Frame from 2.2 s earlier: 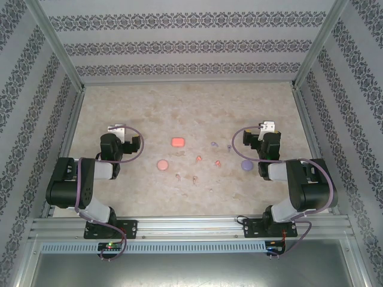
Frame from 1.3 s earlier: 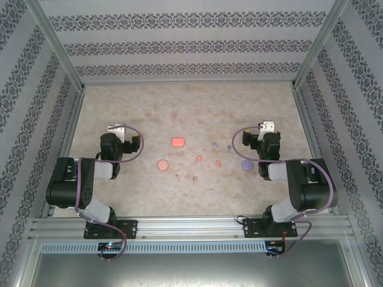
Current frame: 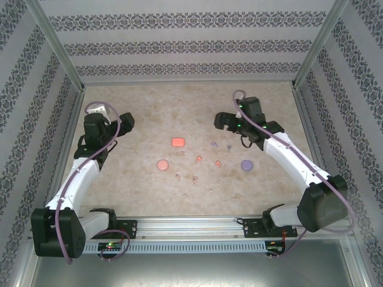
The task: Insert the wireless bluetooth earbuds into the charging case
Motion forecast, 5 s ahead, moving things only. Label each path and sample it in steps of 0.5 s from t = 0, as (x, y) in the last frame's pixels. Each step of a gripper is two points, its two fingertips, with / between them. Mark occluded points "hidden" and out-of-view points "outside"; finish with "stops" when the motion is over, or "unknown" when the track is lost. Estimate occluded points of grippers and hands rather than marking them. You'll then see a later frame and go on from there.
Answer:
coral charging case: (178, 142) (178, 142) (178, 142) (178, 142) (178, 142) (178, 139) (182, 121) (182, 113) stops
robot's left gripper: (110, 123)/(129, 116) (117, 129)/(131, 116) (118, 133)/(129, 116) (120, 134)/(131, 118) (121, 135)/(133, 119) (131, 134)/(141, 119) (154, 127)/(163, 120) (166, 123)/(173, 120) (174, 119)/(180, 117) (177, 118)/(181, 116) (180, 117)/(182, 117)
robot's right gripper: (219, 120)/(239, 124) (179, 131)/(198, 133) (171, 137)/(190, 139) (171, 139)/(188, 140) (173, 142)/(187, 142) (175, 138)/(185, 139) (186, 107)/(193, 114) (178, 108)/(184, 116) (178, 109)/(184, 117) stops

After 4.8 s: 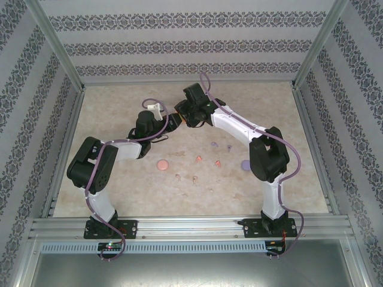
coral charging case: (180, 116) (182, 116) (184, 116) (187, 116) (187, 119) (187, 118) (187, 117) (189, 116) (191, 116) (191, 116) (193, 118)
robot's left gripper: (179, 117)/(182, 116) (181, 117)/(183, 117) (182, 117)/(184, 117) (185, 117)/(186, 117) (185, 121)/(187, 121) (184, 120)/(185, 120) (185, 119)/(186, 119) (187, 118)/(188, 118) (189, 118)/(190, 118) (190, 117)/(191, 118) (176, 110)/(188, 113)
robot's right gripper: (178, 111)/(184, 119) (180, 111)/(186, 119) (197, 99)/(207, 113) (202, 120)/(215, 122) (191, 117)/(202, 117) (196, 117)/(204, 119) (197, 119)/(203, 120) (196, 120)/(200, 120) (195, 119)/(198, 120) (196, 118)/(196, 118) (201, 118)/(202, 118)

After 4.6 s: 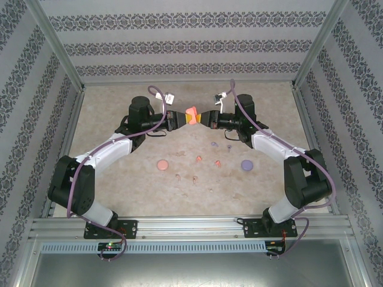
coral charging case: (191, 115) (194, 119) (196, 122) (196, 124) (194, 123) (194, 123) (190, 122) (179, 117) (163, 109) (152, 103) (151, 102)
robot's left gripper: (189, 117)/(191, 118) (176, 106)/(188, 110) (179, 111)/(190, 118) (187, 118)/(193, 123) (189, 121)/(194, 125) (190, 125)/(193, 127) (191, 126)/(192, 127) (176, 116)/(178, 117) (165, 116)/(167, 117) (153, 107)/(156, 107) (153, 106)/(156, 105)
robot's right gripper: (196, 118)/(196, 118) (202, 116)/(203, 116) (205, 123)/(205, 123) (200, 124)/(201, 124) (200, 123)/(200, 123) (198, 123)/(199, 122) (197, 123)/(201, 120) (212, 122)/(223, 121) (205, 143)/(217, 144) (199, 152)/(210, 157) (198, 154)/(206, 161)

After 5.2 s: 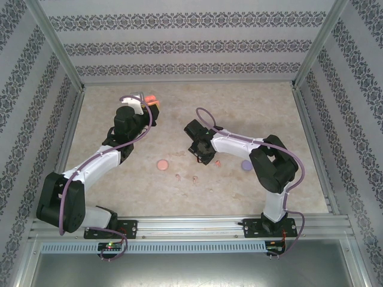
coral charging case: (151, 101) (152, 102) (153, 102) (154, 103) (156, 103) (158, 104) (164, 104) (177, 102) (190, 100) (190, 93) (190, 92)
robot's left gripper: (153, 105)/(156, 105) (154, 105)/(157, 105) (155, 106)/(158, 106) (156, 107)/(159, 107) (158, 108)/(160, 108) (158, 107)/(161, 107) (163, 114)/(165, 115) (173, 114)/(176, 116) (189, 103)/(192, 105) (190, 96)/(194, 98) (191, 95)/(194, 97)
robot's right gripper: (196, 152)/(203, 159) (196, 154)/(203, 160) (196, 155)/(202, 160) (197, 155)/(203, 161) (198, 156)/(202, 160) (199, 155)/(203, 157) (204, 129)/(208, 131) (206, 98)/(211, 100) (206, 88)/(210, 88) (196, 89)/(200, 89) (192, 90)/(195, 90)

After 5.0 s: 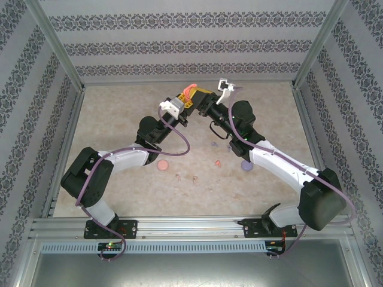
coral charging case: (190, 92) (191, 92) (191, 92) (191, 93) (191, 94) (191, 95) (190, 93) (184, 97) (174, 106) (170, 111) (170, 112)
coral earbud: hidden hidden hidden hidden hidden hidden hidden (183, 101) (172, 111) (167, 116) (168, 117)
robot's left gripper: (191, 95)/(194, 97) (191, 95)/(194, 97) (191, 95)/(194, 98) (191, 96)/(194, 99) (191, 97)/(194, 100) (191, 98)/(194, 100) (192, 98)/(195, 101) (185, 99)/(188, 101) (171, 109)/(175, 112) (171, 115)/(174, 118) (171, 116)/(174, 119)
robot's right gripper: (192, 90)/(195, 90) (190, 91)/(193, 91) (190, 91)/(193, 92) (191, 94)/(193, 94) (189, 95)/(193, 95) (188, 95)/(194, 95) (190, 93)/(199, 94) (213, 96)/(223, 100) (217, 132)/(231, 134) (216, 158)/(228, 156) (213, 161)/(223, 158)

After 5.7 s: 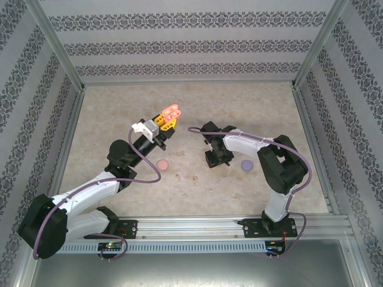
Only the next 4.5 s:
coral charging case: (171, 113) (172, 113) (173, 113) (174, 112) (174, 112) (175, 110) (178, 108) (183, 106) stops
coral earbud: (169, 118) (170, 117) (171, 117) (172, 117) (172, 117) (172, 115) (176, 113) (180, 110) stops
robot's left gripper: (172, 116)/(175, 119) (174, 117)/(177, 119) (175, 116)/(178, 119) (175, 116)/(178, 119) (175, 116)/(178, 119) (175, 114)/(178, 117) (181, 111)/(184, 114) (184, 109)/(187, 112) stops
robot's right gripper: (213, 164)/(222, 161) (214, 163)/(221, 160) (214, 164)/(221, 161) (214, 163)/(220, 161) (215, 160)/(220, 159) (213, 125)/(218, 124) (204, 94)/(209, 92) (193, 96)/(198, 93) (189, 99)/(193, 96) (188, 100)/(192, 97)

